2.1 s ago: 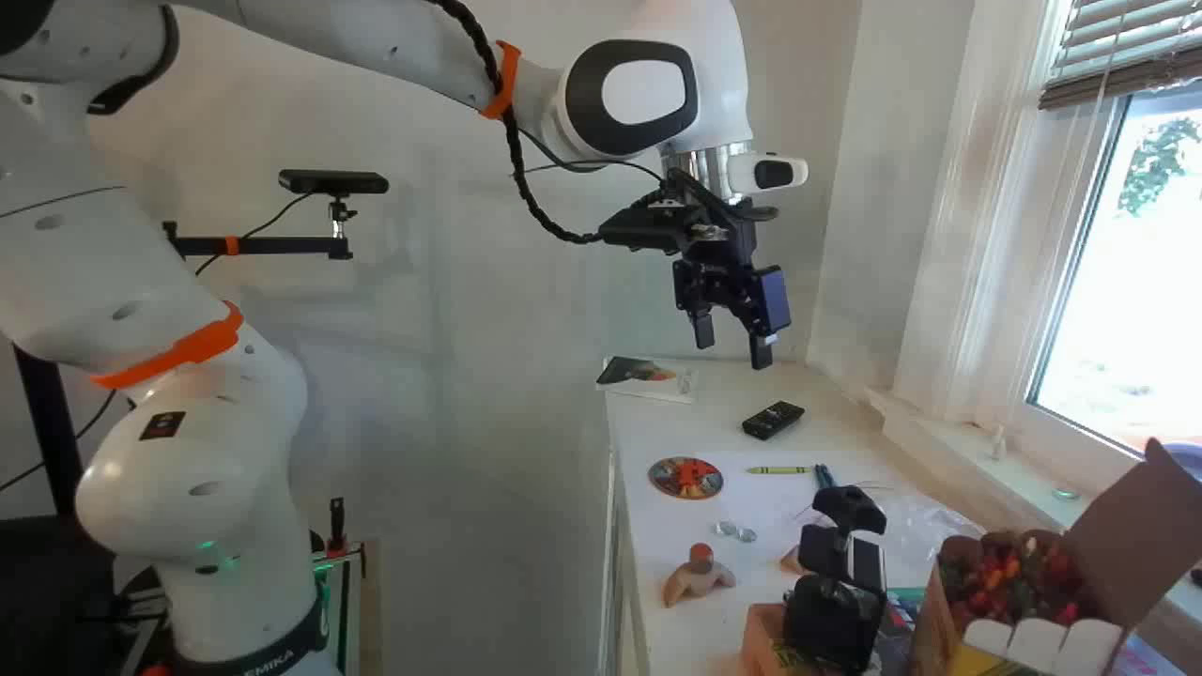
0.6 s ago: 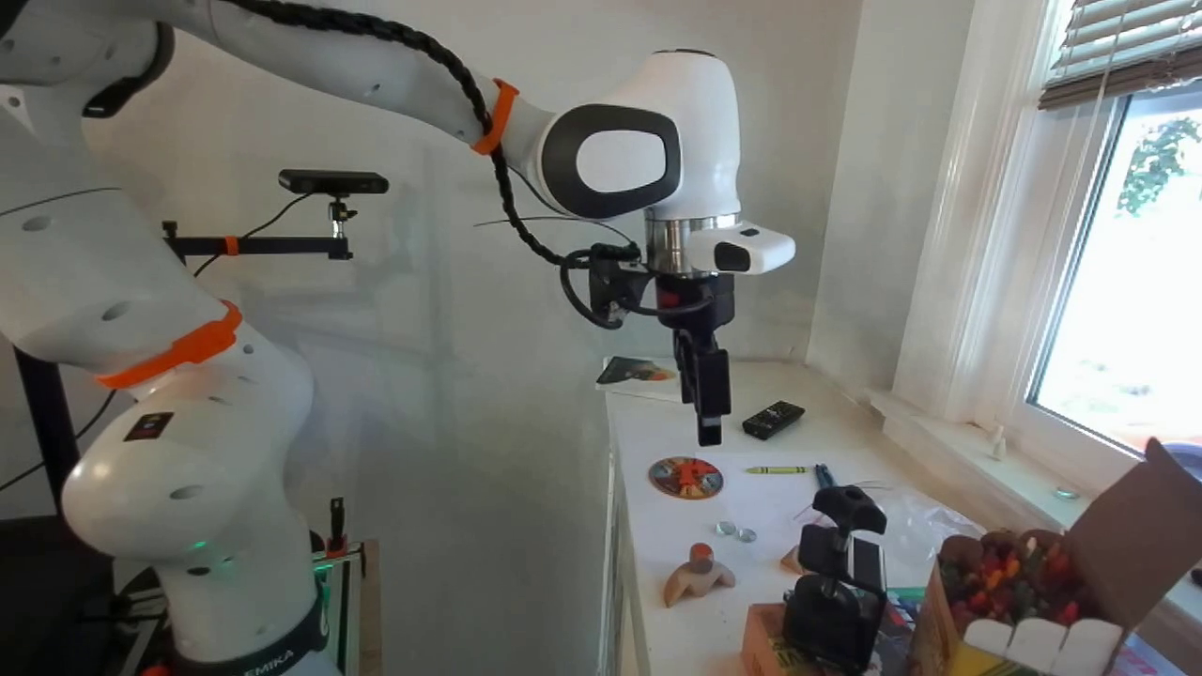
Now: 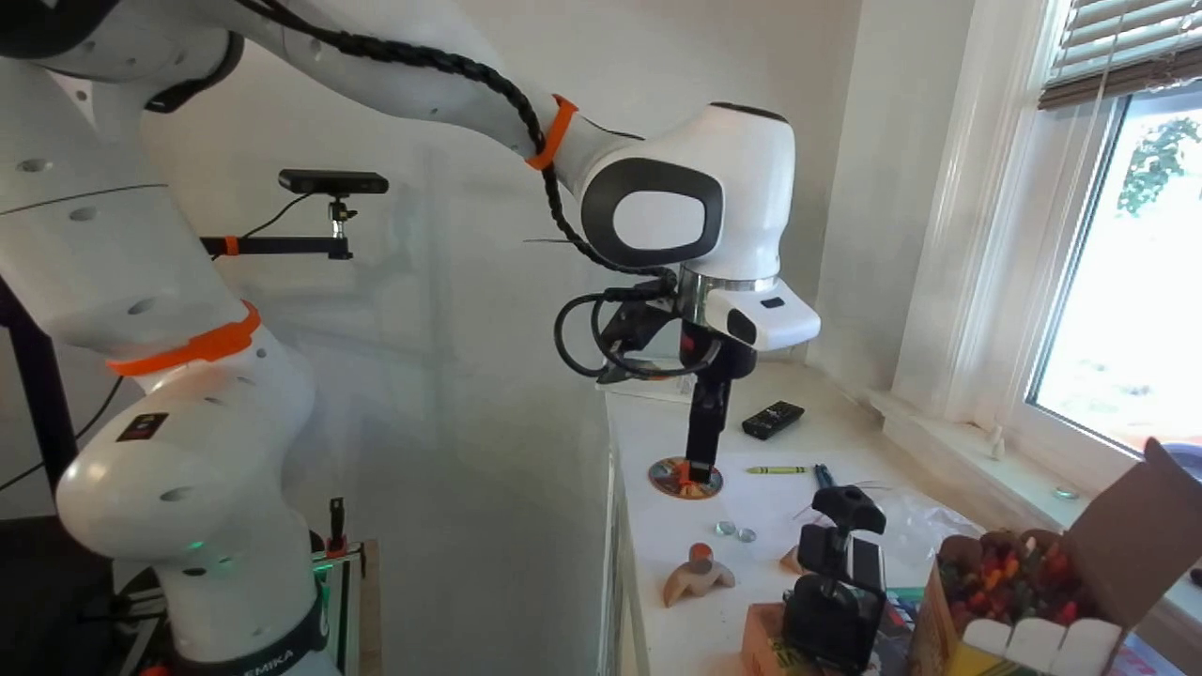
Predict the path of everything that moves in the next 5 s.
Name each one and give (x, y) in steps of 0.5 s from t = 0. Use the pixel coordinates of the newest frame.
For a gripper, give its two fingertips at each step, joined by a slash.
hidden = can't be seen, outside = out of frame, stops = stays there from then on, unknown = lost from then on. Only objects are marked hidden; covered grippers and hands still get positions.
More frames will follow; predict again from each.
gripper: (700, 482)/(708, 433) (710, 521)/(723, 473) (714, 546)/(725, 513) (719, 550)/(728, 521) (722, 541)/(725, 530) (748, 498)/(749, 488) (790, 452)/(789, 444) (789, 473)/(790, 464) (793, 472)/(794, 463) (808, 477)/(811, 468) (806, 495)/(811, 486)

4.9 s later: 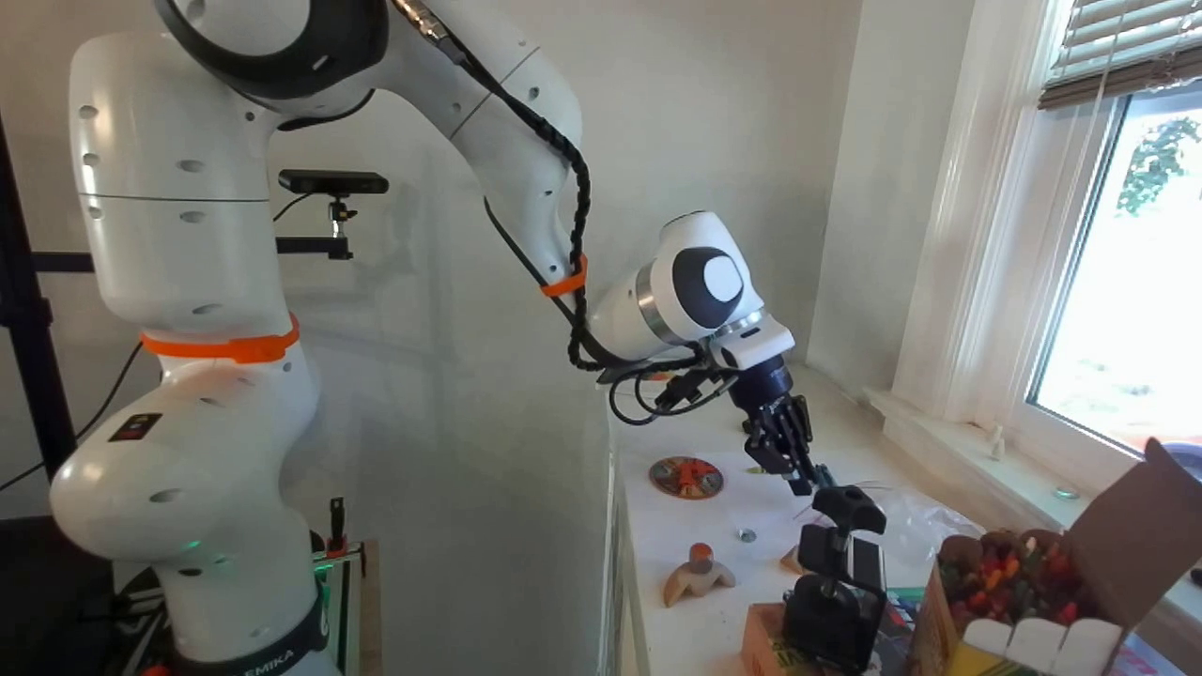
clear plastic zip bag: (898, 533) (903, 530) (915, 530) (922, 530) stops
gripper: (805, 493)/(810, 484) (824, 505)/(831, 496) (850, 521)/(858, 511) (899, 511)/(907, 501) (888, 534)/(896, 524) (892, 540)/(900, 530) (917, 553)/(924, 543) (902, 554)/(920, 528) (869, 518)/(897, 477) (803, 471)/(830, 432) (756, 478)/(791, 443)

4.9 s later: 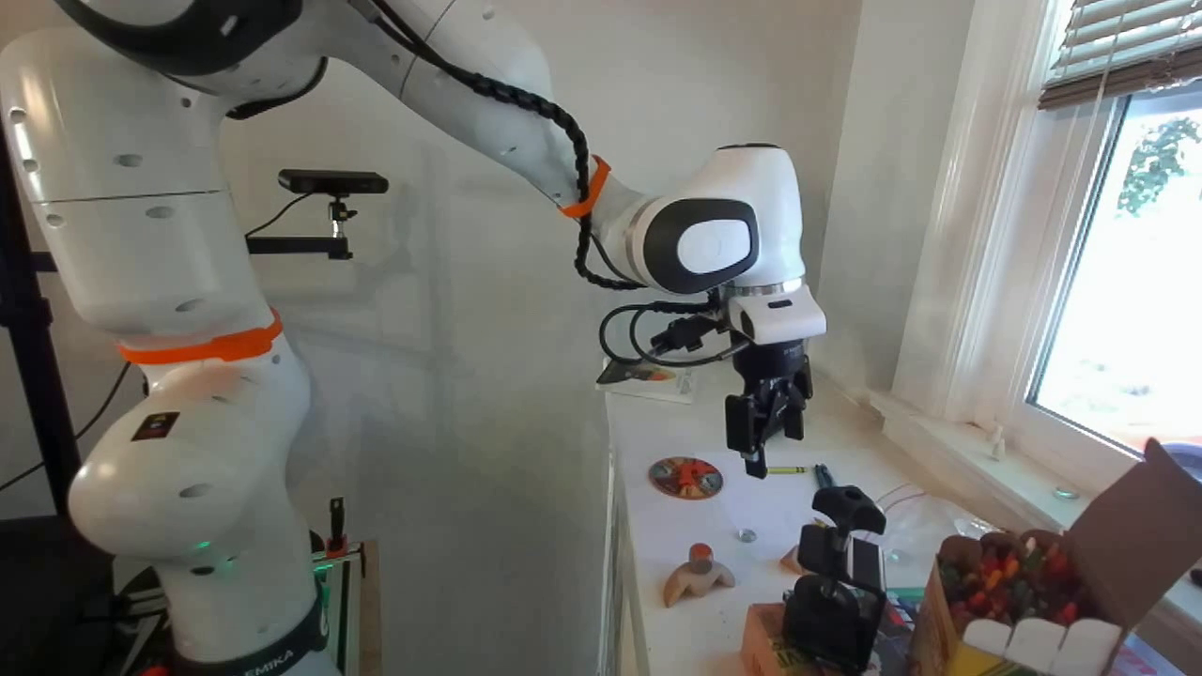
gripper: (760, 475)/(793, 440) (737, 501)/(776, 469) (719, 516)/(761, 486) (713, 536)/(753, 507) (726, 553)/(758, 527) (742, 556)/(764, 535) (740, 552)/(763, 529) (743, 546)/(757, 532) (757, 534)/(765, 525) (802, 476)/(807, 467) (827, 488)/(832, 477)

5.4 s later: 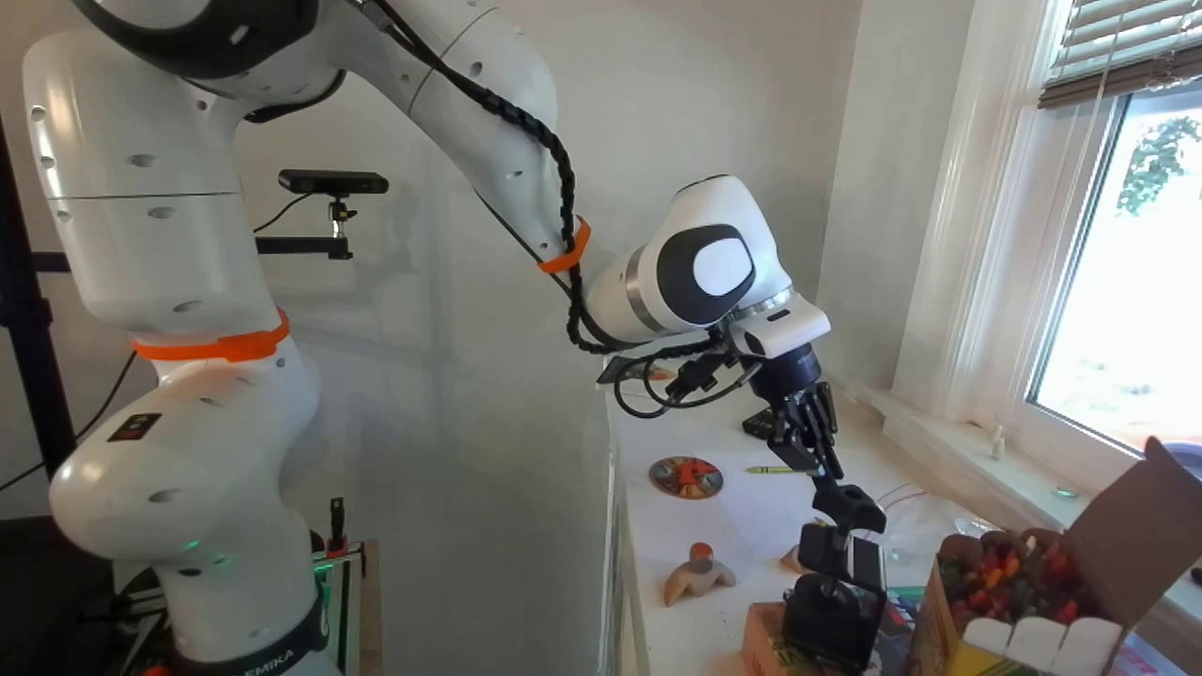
silver coin: (894, 556) (894, 556) (894, 556) (896, 556) (907, 556) (917, 556) (920, 556) (923, 556) hidden hidden hidden
clear plastic zip bag: (926, 537) (926, 537) (926, 537) (927, 537) (932, 536) (937, 535) (940, 535) (944, 535) (974, 545) (986, 552) (976, 552)
gripper: (828, 491)/(833, 480) (843, 492)/(847, 481) (851, 508)/(856, 498) (862, 522)/(867, 511) (895, 526)/(901, 515) (897, 536)/(903, 524) (914, 545)/(920, 533) (898, 545)/(906, 533) (975, 562)/(980, 549) (1001, 568)/(1005, 548) (962, 540)/(974, 493)

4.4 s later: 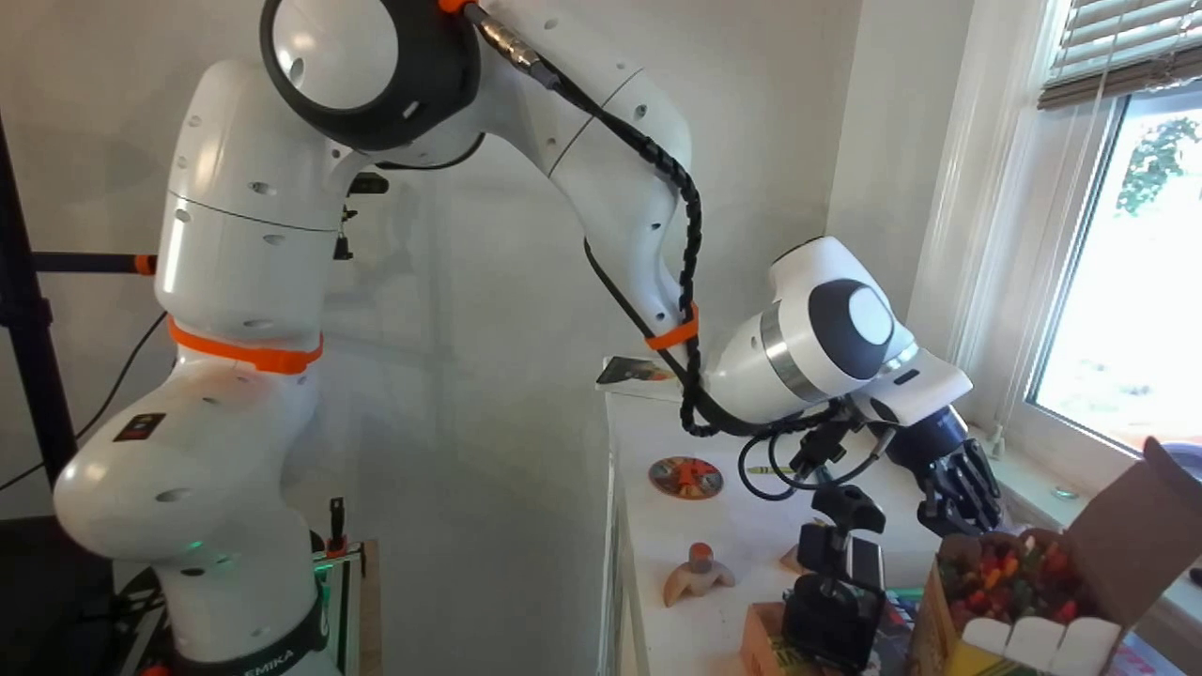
clear plastic zip bag: (988, 552) (979, 552) (964, 552) stops
gripper: (1004, 567)/(1008, 552) (977, 552)/(986, 508) (909, 497)/(926, 451) (962, 453)/(965, 406) (1031, 453)/(1011, 408) (1029, 451)/(1007, 407) (1063, 479)/(1025, 432) (1087, 488)/(1032, 444) (1107, 496)/(1043, 454) (1107, 507)/(1046, 467) (1097, 509)/(1045, 475)

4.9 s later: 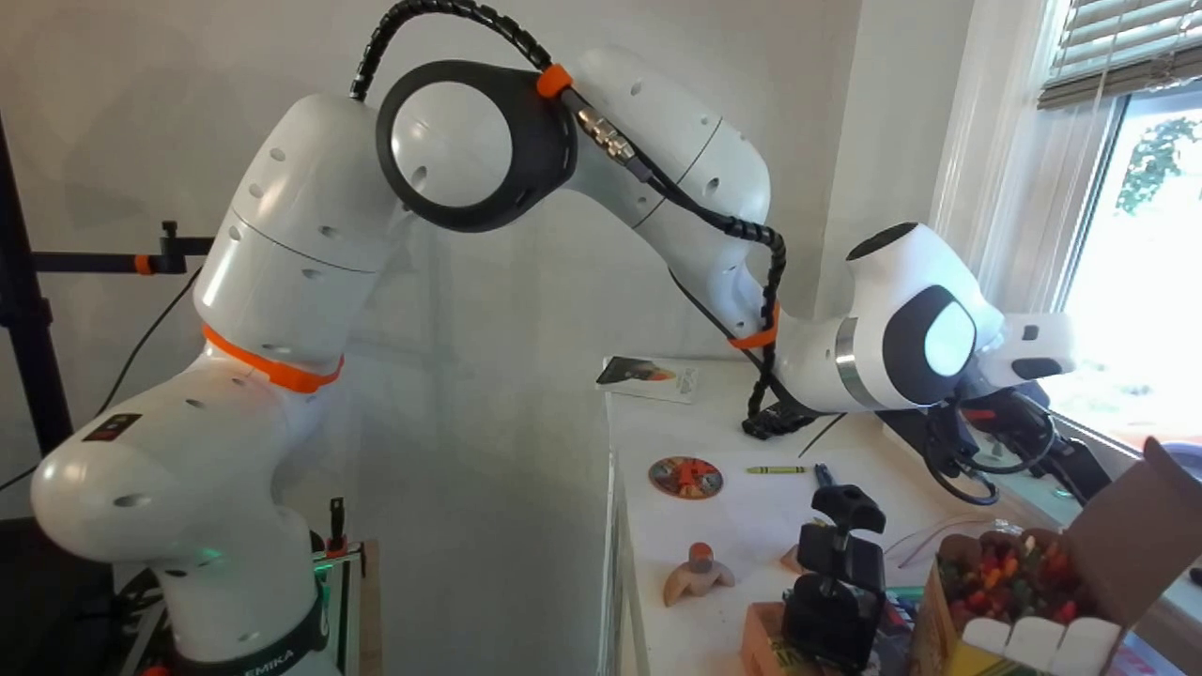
gripper: (1100, 510)/(1045, 475) (1095, 506)/(1048, 476) (1109, 512)/(1065, 484) (1097, 501)/(1092, 498) (1109, 507)/(1079, 489) (1111, 513)/(1061, 481) (1099, 509)/(1057, 481) (1099, 510)/(1062, 486) stops

